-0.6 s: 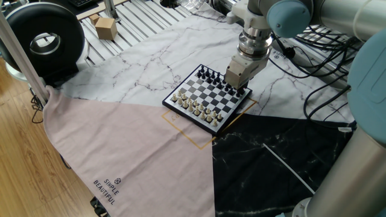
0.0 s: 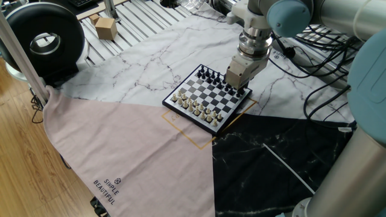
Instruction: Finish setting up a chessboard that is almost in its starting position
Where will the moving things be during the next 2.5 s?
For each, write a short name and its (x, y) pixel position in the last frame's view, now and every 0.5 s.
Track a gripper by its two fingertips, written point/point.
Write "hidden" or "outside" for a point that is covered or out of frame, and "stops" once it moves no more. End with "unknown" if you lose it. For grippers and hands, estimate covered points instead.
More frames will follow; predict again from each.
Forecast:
gripper: (241, 89)/(245, 85) (243, 88)/(247, 85) (245, 87)/(249, 84) (251, 78)/(252, 77) (241, 62)/(242, 61) (224, 50)/(225, 49)

